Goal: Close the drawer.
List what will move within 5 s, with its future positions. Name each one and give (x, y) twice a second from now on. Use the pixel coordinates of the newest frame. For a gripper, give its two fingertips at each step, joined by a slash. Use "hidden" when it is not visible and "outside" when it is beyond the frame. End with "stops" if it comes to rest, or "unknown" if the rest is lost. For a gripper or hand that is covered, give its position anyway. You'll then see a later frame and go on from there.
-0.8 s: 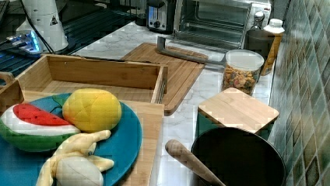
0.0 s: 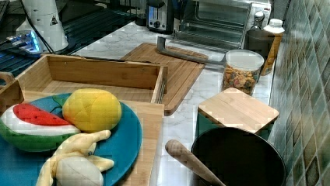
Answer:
wooden drawer with black handle: (97, 82) (97, 82) (97, 82) (97, 82) (97, 82) (97, 82) (94, 88) (86, 101) (78, 114) hidden hidden
black robot gripper: outside (162, 37)/(164, 35) (147, 46)/(149, 44) (133, 55)/(135, 53) (137, 50)/(138, 48) (131, 57)/(132, 55) (125, 66)/(126, 63) (117, 77)/(118, 75) (109, 89)/(111, 86) (105, 94)/(107, 91) (103, 96)/(105, 93)

